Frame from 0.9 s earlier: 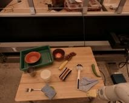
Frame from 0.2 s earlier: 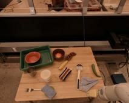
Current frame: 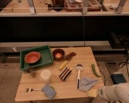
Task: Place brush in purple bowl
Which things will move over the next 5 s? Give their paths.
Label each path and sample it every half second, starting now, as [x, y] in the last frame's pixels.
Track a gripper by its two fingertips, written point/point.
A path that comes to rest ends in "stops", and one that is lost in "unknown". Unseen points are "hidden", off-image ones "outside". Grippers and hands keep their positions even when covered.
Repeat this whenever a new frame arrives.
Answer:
robot's right gripper: [99, 97]/[87, 94] [99, 97]/[87, 94] [99, 97]/[87, 94] [98, 95]/[87, 93] [91, 81]/[81, 80] [87, 72]/[78, 72] [86, 71]/[77, 71] [85, 72]/[76, 72] stops

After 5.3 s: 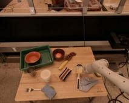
white dish brush: [79, 76] [79, 76] [79, 76] [79, 76] [79, 75] [79, 71] [78, 65] [74, 61] [71, 60] [69, 59] [69, 59]
gray folded cloth: [87, 84] [87, 84] [87, 84] [89, 83] [91, 83] stops
robot's right gripper: [85, 72]/[76, 72] [85, 70]/[76, 71] [83, 71]/[74, 73] [80, 72]/[77, 73] [79, 72]/[78, 73] [79, 68]/[79, 68] [78, 62]/[77, 62] [74, 58]/[74, 59] [69, 58]/[69, 58] [69, 56]/[68, 58] [71, 53]/[65, 59]

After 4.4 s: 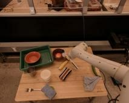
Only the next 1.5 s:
robot's right gripper: [69, 57]/[68, 57] [70, 54]/[65, 59] [72, 52]/[64, 59] [71, 52]/[63, 60]

